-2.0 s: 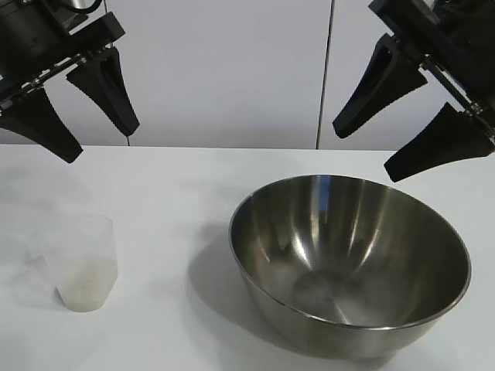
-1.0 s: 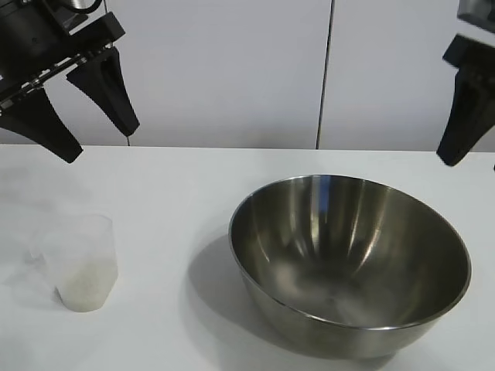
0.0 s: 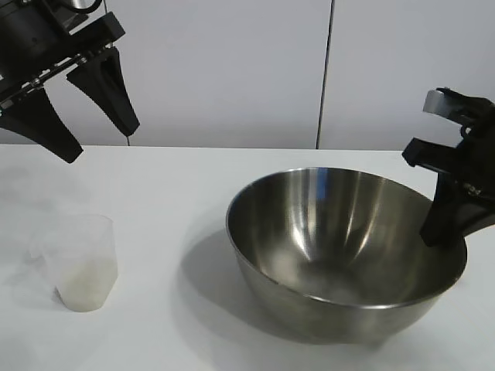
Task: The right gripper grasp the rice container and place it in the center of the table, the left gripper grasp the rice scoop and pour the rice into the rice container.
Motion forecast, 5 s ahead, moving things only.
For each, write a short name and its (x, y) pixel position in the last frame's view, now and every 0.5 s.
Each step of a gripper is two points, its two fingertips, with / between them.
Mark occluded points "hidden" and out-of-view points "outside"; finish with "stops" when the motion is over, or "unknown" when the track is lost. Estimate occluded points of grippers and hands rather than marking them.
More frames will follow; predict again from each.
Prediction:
stainless steel bowl: (346, 254) (303, 206) (229, 244) stops
left gripper: (133, 131)/(75, 158) (133, 131)/(75, 158) (133, 131)/(75, 158) (133, 131)/(75, 158) (133, 131)/(75, 158) (133, 131)/(75, 158) (133, 131)/(75, 158) (133, 131)/(75, 158) (133, 131)/(75, 158) (133, 131)/(75, 158) (134, 122)/(77, 147)
right gripper: (427, 240)/(444, 243) (388, 197)/(401, 198) (319, 230)/(332, 231) outside outside outside outside outside outside outside outside

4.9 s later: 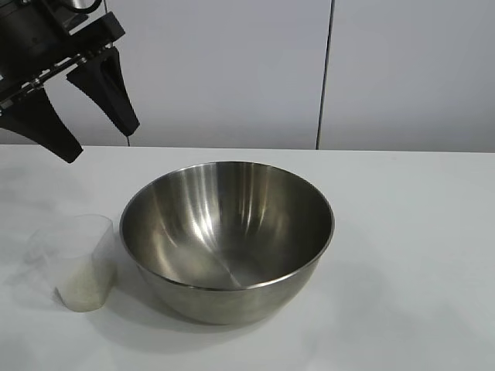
clear plastic rice scoop: (78, 261) (78, 261) (78, 261) (78, 261) (78, 261) (78, 261) (78, 261) (78, 261) (86, 258) (93, 257) (96, 257)
left gripper: (133, 131)/(75, 158) (136, 95)/(85, 113) outside outside outside (10, 235)/(2, 252) (28, 269)/(20, 286) (36, 263)/(29, 278) (53, 242)/(47, 256) (64, 240)/(59, 252) (70, 266)/(65, 279)

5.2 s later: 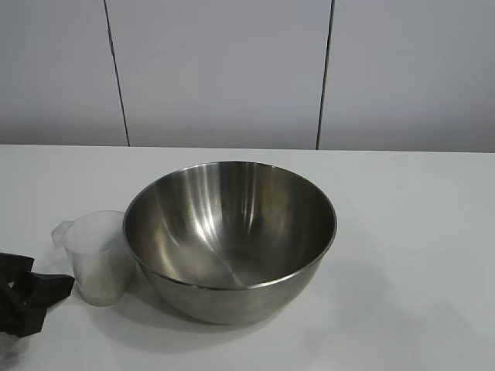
clear plastic rice scoop: (97, 257) (97, 257) (97, 257) (95, 256) (93, 255) (87, 257) (73, 236) (71, 172) (130, 114) (186, 123) (196, 117)
left gripper: (73, 280)/(68, 293) (76, 273)/(71, 287) (84, 254)/(70, 270) (82, 243)/(72, 258) (80, 233)/(74, 247) (69, 240)/(64, 252) (55, 209)/(49, 224) (51, 145)/(44, 160) (127, 68)/(118, 79) (209, 72)/(199, 85) (229, 66)/(220, 78)

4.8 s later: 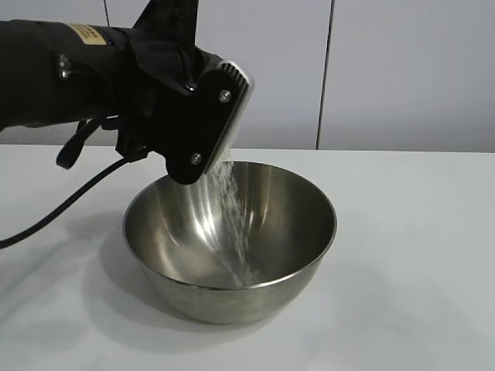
clear plastic rice scoop: (197, 117) (193, 116) (193, 116) (168, 86) (93, 58) (75, 131) (58, 204) (58, 225) (59, 235) (60, 239) (60, 239)
left gripper: (230, 71)/(221, 82) (226, 59)/(219, 72) (227, 60)/(220, 72) (173, 42)/(164, 56) (74, 22)/(67, 32) (55, 101)/(49, 113) (36, 181)/(31, 194) (37, 200)/(31, 214) (40, 212)/(35, 226) (40, 228)/(32, 246) outside

